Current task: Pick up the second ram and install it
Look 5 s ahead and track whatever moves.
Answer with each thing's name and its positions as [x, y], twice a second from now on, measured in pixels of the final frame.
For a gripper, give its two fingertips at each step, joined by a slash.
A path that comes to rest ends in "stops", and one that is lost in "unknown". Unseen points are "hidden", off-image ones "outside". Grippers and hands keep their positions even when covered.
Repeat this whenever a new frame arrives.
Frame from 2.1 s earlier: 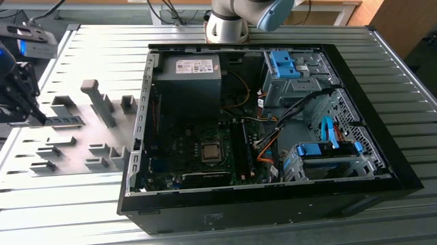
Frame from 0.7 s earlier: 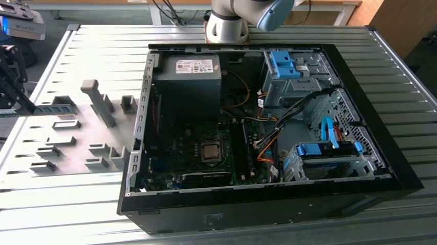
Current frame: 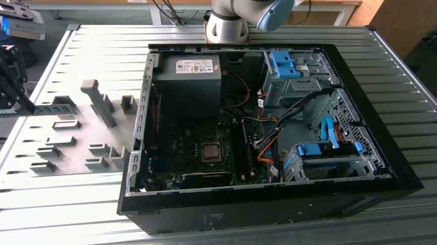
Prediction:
blue RAM stick: [33, 110] [32, 109] [29, 106] [22, 100] [14, 92] [5, 84] [1, 78] [0, 76] [1, 76] [4, 76] [8, 76]
gripper: [28, 111]/[27, 112] [28, 110]/[27, 112] [24, 107]/[23, 109] [19, 101]/[18, 103] [12, 94]/[11, 96] [4, 86]/[3, 88] outside outside outside [2, 77]/[0, 79] [7, 77]/[5, 79]

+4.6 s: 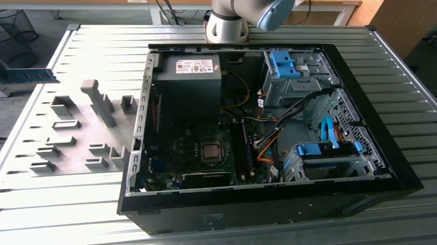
blue RAM stick: [4, 76] [9, 76] [13, 76] [18, 76] [22, 76] [27, 76] [32, 76] [38, 76] [43, 76] [50, 76] [58, 75]
gripper: [3, 77]/[1, 79] [8, 77]/[6, 79] [12, 77]/[10, 79] [16, 77]/[15, 79] [21, 77]/[20, 79] [26, 77]/[24, 79] [30, 77]/[29, 79] [35, 77]/[34, 78] [41, 76]/[40, 78] [47, 76]/[45, 78] [54, 76]/[53, 78]

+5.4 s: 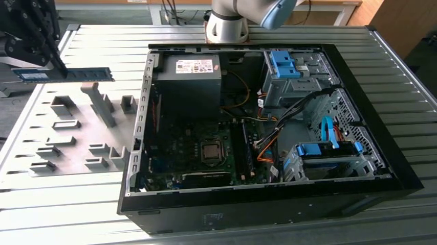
blue RAM stick: [63, 75] [70, 75] [77, 75] [84, 75] [91, 74] [98, 74] [106, 74] [114, 74] [122, 73] [131, 73] [139, 73]
gripper: [60, 76]/[60, 78] [68, 76]/[67, 78] [74, 76]/[73, 78] [81, 76]/[80, 78] [87, 76]/[86, 78] [97, 75]/[97, 77] [104, 75]/[104, 77] [111, 75]/[110, 77] [118, 75]/[117, 77] [126, 75]/[126, 77] [135, 75]/[134, 77]

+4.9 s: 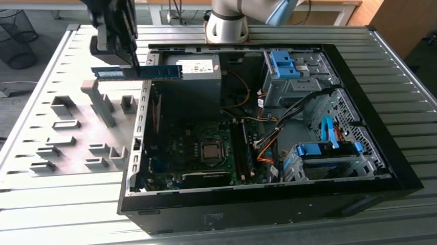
blue RAM stick: [137, 73] [145, 73] [150, 72] [152, 72] [154, 72] [154, 72] [155, 72] [165, 72] [177, 72] [189, 71] [200, 71]
gripper: [133, 75]/[133, 77] [141, 75]/[140, 77] [146, 75]/[145, 76] [149, 75]/[149, 76] [150, 75]/[149, 76] [150, 75]/[149, 76] [150, 74]/[150, 76] [158, 74]/[158, 76] [172, 74]/[172, 76] [184, 74]/[184, 76] [195, 74]/[195, 76]

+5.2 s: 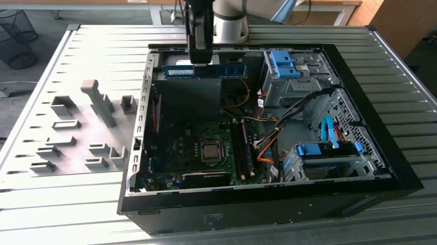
blue RAM stick: [205, 71] [212, 71] [212, 71] [212, 71] [212, 71] [213, 72] [213, 73] [213, 74] [213, 75] stops
gripper: [199, 74]/[199, 76] [207, 74]/[207, 76] [208, 74]/[208, 76] [208, 74]/[208, 76] [208, 74]/[208, 76] [208, 75]/[208, 76] [208, 75]/[208, 77] [208, 76]/[208, 78] stops

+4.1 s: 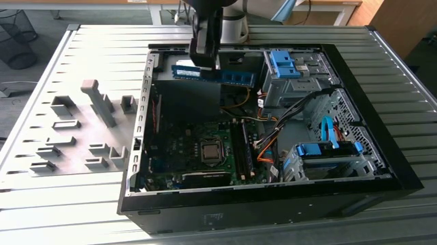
blue RAM stick: [213, 76] [213, 77] [212, 78] [212, 80] [212, 81] [212, 82] stops

